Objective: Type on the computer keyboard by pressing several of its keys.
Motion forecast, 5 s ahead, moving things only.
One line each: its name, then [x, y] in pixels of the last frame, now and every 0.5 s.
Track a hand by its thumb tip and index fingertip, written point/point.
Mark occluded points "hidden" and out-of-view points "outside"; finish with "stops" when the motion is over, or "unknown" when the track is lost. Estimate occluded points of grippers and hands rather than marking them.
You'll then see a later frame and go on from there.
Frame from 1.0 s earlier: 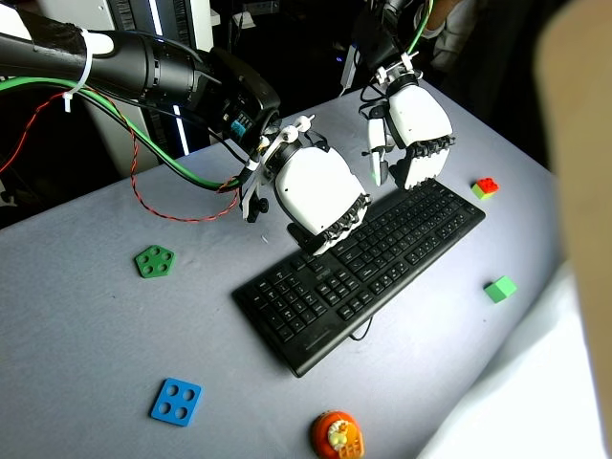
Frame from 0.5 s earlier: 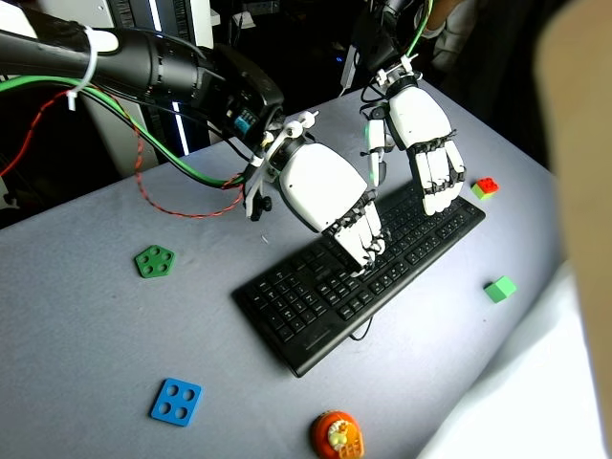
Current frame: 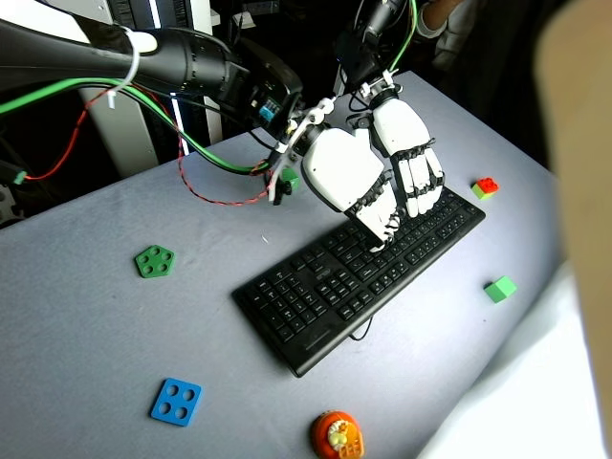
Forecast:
left robot hand: [359, 193]/[392, 226] [354, 207]/[380, 243] [354, 207]/[380, 242] [354, 207]/[387, 239] [354, 207]/[382, 241] [350, 209]/[383, 245] [357, 196]/[400, 235] [341, 207]/[386, 248] [322, 225]/[362, 268] [329, 220]/[368, 264] [331, 218]/[372, 262]
right robot hand: [366, 182]/[412, 216] [361, 187]/[405, 221] [362, 188]/[403, 221] [362, 188]/[404, 222] [364, 189]/[405, 223] [363, 191]/[407, 226] [379, 194]/[429, 228] [378, 202]/[427, 228] [376, 206]/[421, 228] [383, 206]/[426, 225] [373, 204]/[428, 225]

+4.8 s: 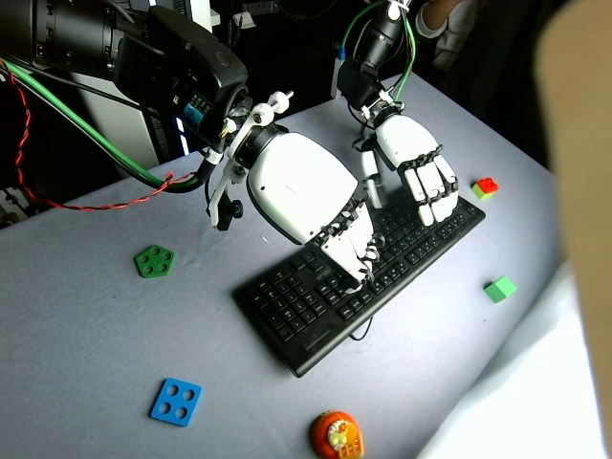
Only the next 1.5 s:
left robot hand: [331, 218]/[372, 262] [331, 218]/[372, 262] [331, 218]/[355, 254] [331, 217]/[336, 231]
right robot hand: [378, 208]/[427, 225] [366, 198]/[428, 226] [382, 171]/[427, 204] [380, 166]/[407, 172]

